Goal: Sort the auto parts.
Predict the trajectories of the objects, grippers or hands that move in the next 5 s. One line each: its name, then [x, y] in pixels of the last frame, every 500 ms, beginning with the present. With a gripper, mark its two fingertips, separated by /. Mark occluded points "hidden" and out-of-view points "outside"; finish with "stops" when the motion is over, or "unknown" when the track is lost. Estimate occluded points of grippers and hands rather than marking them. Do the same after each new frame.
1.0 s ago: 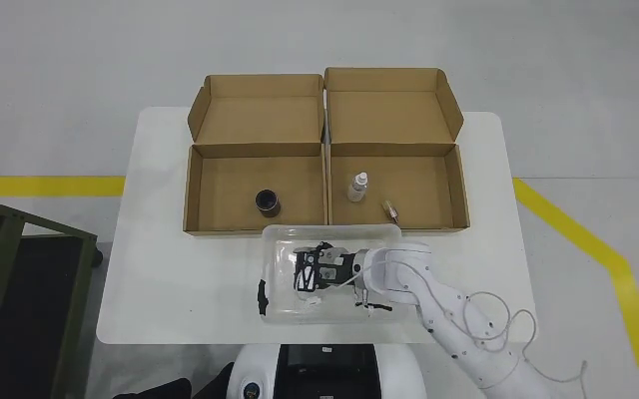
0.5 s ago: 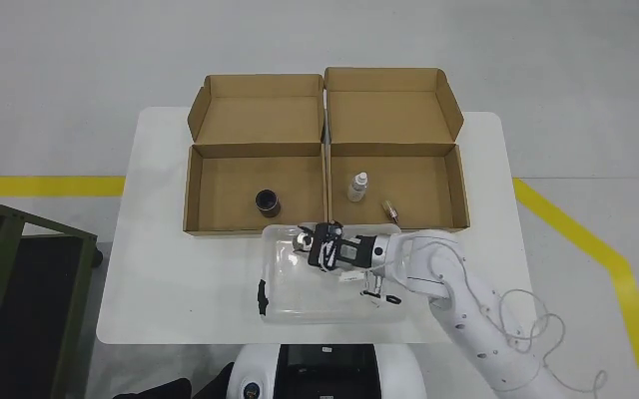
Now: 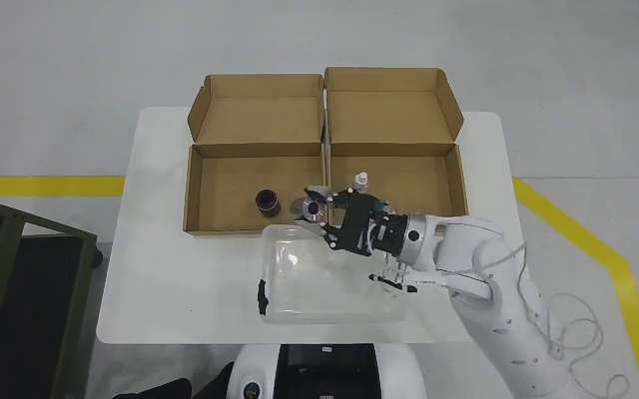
silver metal cylindrical part: [308, 208] [312, 187] [306, 185] [291, 208] [295, 207] hidden hidden hidden [296, 203] stops
robot's right gripper: [296, 219]/[304, 195] [302, 196]/[313, 170] [297, 195]/[307, 168] [279, 218]/[285, 196] [286, 212]/[292, 194] [288, 202]/[294, 185] [287, 203]/[293, 186] [285, 209]/[291, 188] [282, 204]/[292, 175] [285, 197]/[309, 139] [313, 211]/[353, 147]

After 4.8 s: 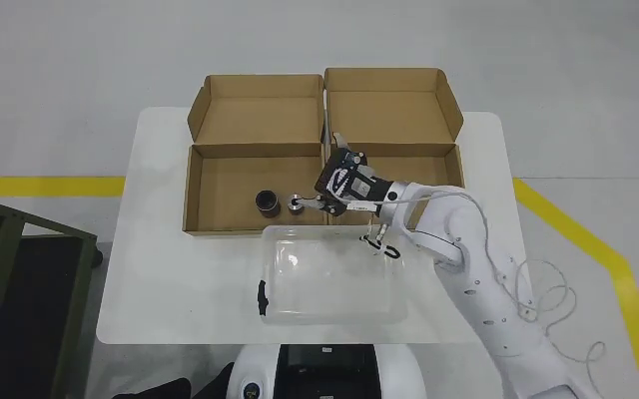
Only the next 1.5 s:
robot's right gripper: [297, 205]/[332, 139] [352, 226]/[400, 170] [427, 240]/[491, 198] [450, 245]/[519, 206]

